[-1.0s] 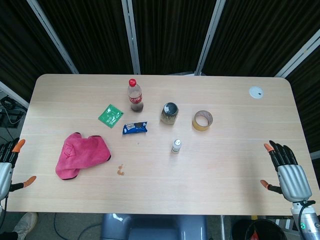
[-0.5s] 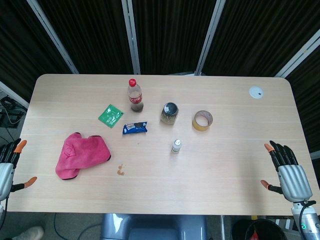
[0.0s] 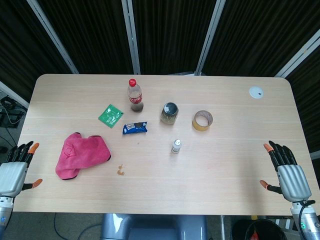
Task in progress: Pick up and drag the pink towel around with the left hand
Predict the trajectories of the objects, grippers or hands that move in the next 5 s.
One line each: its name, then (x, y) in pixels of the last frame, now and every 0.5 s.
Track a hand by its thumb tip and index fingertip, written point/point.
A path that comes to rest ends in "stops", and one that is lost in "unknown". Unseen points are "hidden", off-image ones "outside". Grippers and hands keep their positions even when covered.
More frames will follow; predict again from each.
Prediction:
pink towel: (82, 155) (82, 155) (83, 155) (85, 154) (86, 154) (95, 153) (117, 159) (135, 170) (131, 170) (107, 160) (114, 163)
left robot hand: (41, 181)/(38, 145) (62, 175)/(63, 142) (70, 169)/(71, 138) (75, 164)/(76, 135) (73, 161)/(74, 147) (83, 158)/(82, 150) (107, 163)/(105, 156) (129, 175)/(127, 169) (118, 179)/(118, 173) (93, 166)/(92, 161) (103, 170)/(101, 164)

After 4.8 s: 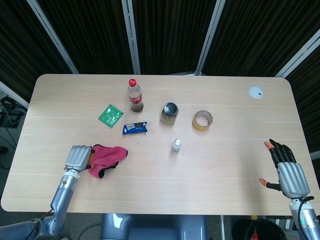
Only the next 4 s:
pink towel: (105, 159) (129, 169) (134, 170) (110, 157) (90, 141) (90, 145) (85, 148) (82, 153) (82, 155)
left robot hand: (92, 166)/(90, 160) (119, 176)/(117, 170) (123, 177)/(121, 171) (98, 161)/(96, 156) (81, 146)/(78, 140) (81, 149)/(78, 143) (73, 151)/(71, 126) (61, 154)/(56, 119) (43, 164)/(35, 128)

